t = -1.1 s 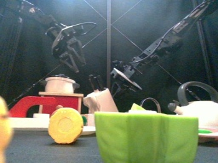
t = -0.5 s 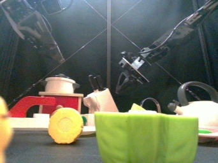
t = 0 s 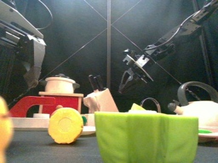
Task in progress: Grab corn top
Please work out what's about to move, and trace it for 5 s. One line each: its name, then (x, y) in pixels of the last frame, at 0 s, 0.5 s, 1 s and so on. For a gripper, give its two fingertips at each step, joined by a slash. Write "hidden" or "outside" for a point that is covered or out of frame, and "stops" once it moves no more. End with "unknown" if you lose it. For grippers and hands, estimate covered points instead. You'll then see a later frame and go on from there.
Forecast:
yellow toy corn top: (3, 129) (3, 129) (3, 129) (3, 129) (3, 129) (3, 129) (2, 133) (20, 122) (37, 118) (47, 128) (61, 132)
green toy pepper half: (146, 138) (146, 138) (146, 138) (146, 138) (146, 138) (146, 138) (146, 138) (146, 138) (146, 138) (146, 138) (152, 139)
left gripper: (34, 86)/(30, 88) (38, 112)/(30, 113) (32, 115)/(26, 119) (21, 129)/(18, 126) (7, 141)/(14, 137) (0, 150)/(5, 148) (0, 153)/(6, 149) (15, 148)/(19, 144) (30, 143)/(31, 138) (40, 139)/(37, 135) (50, 139)/(46, 136)
right gripper: (119, 92)/(121, 93) (120, 93)/(122, 94) (120, 93)/(122, 94) (120, 93)/(122, 94) (120, 93)/(122, 94) (120, 95)/(122, 96) (120, 97)/(122, 98) stops

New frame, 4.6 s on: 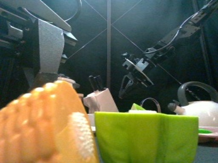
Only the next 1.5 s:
yellow toy corn top: (48, 129) (64, 133) (79, 136) (91, 139)
green toy pepper half: (146, 138) (153, 139) (160, 139) (166, 140)
left gripper: (42, 139)/(38, 134) (52, 139)/(47, 136) (62, 139)/(56, 139) (69, 140)/(63, 140)

